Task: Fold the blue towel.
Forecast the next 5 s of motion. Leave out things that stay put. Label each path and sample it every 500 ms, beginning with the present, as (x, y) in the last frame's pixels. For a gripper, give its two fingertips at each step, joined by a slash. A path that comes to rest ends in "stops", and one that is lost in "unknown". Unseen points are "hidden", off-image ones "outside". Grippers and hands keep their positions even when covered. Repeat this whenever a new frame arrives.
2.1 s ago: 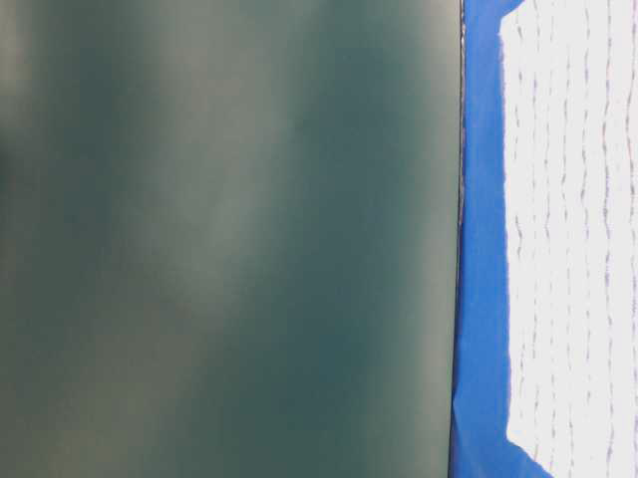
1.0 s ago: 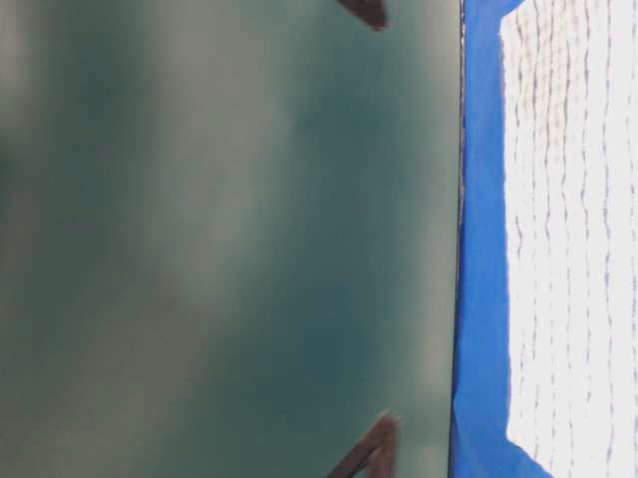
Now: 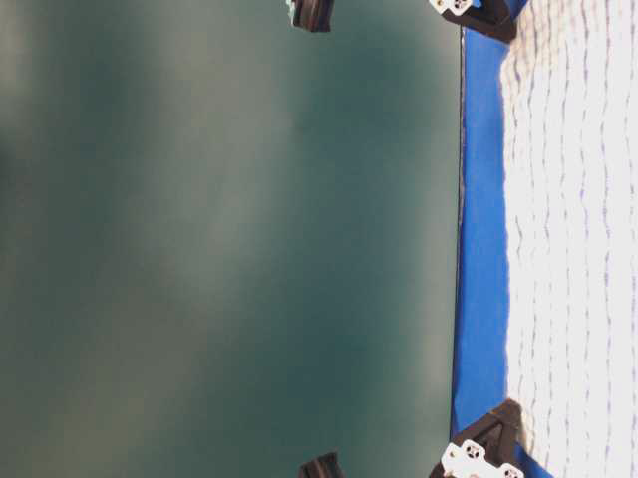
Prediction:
white towel with blue stripes: (573, 235) (569, 234) (564, 233) (570, 234) (591, 240) (605, 243) stops
robot's left gripper: (502, 424)/(516, 408) (513, 419)/(516, 416) (472, 421)/(475, 418) (505, 425)/(509, 424) (529, 473)/(533, 475) outside outside outside (507, 471)/outside (556, 467)/(597, 470) (580, 475)/(603, 476)
robot's right gripper: (511, 44)/(490, 24) (502, 40)/(493, 30) (449, 43)/(442, 33) (468, 18)/(460, 11) outside outside outside outside outside outside outside

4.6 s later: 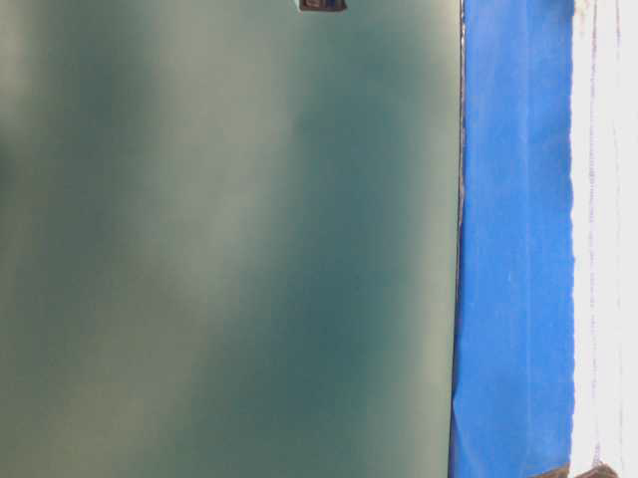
white towel with blue stripes: (605, 239) (605, 239) (592, 239) (533, 240) (516, 226) (500, 130) (512, 44) (531, 32) (546, 87) (558, 120) (560, 159)
robot's left gripper: (568, 471)/(611, 475) (590, 475)/(600, 476) (568, 473)/(572, 474) (429, 460)/(431, 461) (412, 396)/(413, 398) (431, 139)/(434, 138) outside outside outside outside outside
robot's right gripper: outside outside outside outside (376, 5)/outside (345, 91)/(342, 81) (334, 128)/(330, 117) (344, 89)/(340, 78) (393, 178)/(387, 167) (400, 203)/(394, 191) (392, 207)/(374, 178)

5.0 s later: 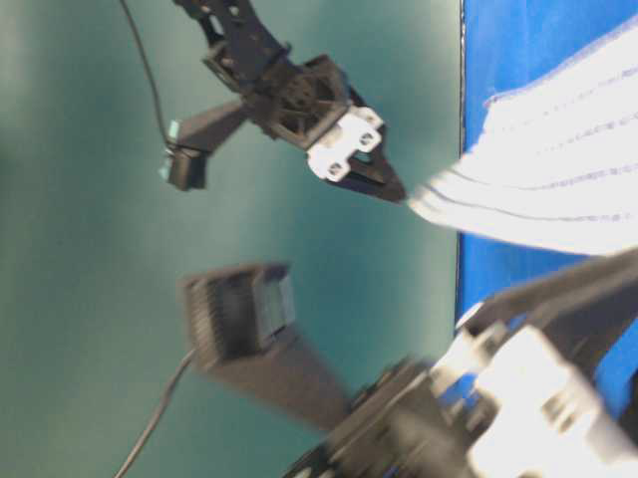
white towel with blue stripes: (560, 159) (565, 161) (568, 162) (568, 162) (568, 162) (569, 162) (568, 162) (556, 162) (547, 161) (565, 151) (593, 138)
robot's left gripper: outside (413, 332)/(421, 342) (341, 309)/(353, 303) (371, 275)/(386, 254) (444, 271)/(464, 238) (473, 256)/(494, 222) (491, 235)/(493, 230) (484, 232)/(487, 228) (433, 236)/(435, 232) (463, 214)/(466, 211) (620, 201)/(627, 200)
robot's right gripper: (394, 207)/(375, 178) (370, 103)/(353, 87) (367, 2)/(349, 19) (380, 62)/(364, 52) (448, 125)/(429, 100) (499, 128)/(478, 101) (493, 119)/(486, 109) (473, 118)/(466, 108) (438, 112)/(431, 101) (452, 69)/(445, 64) outside

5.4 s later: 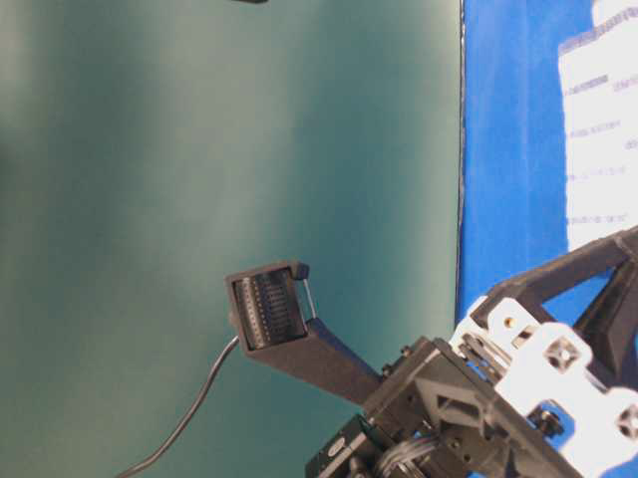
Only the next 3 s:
robot's left gripper: outside outside (553, 234)/(604, 237) (464, 248)/(495, 242) (458, 258)/(487, 253) (360, 370)/(375, 388) outside
robot's right gripper: outside outside outside/(559, 12) (500, 34)/(463, 38) (485, 31)/(450, 37) outside outside

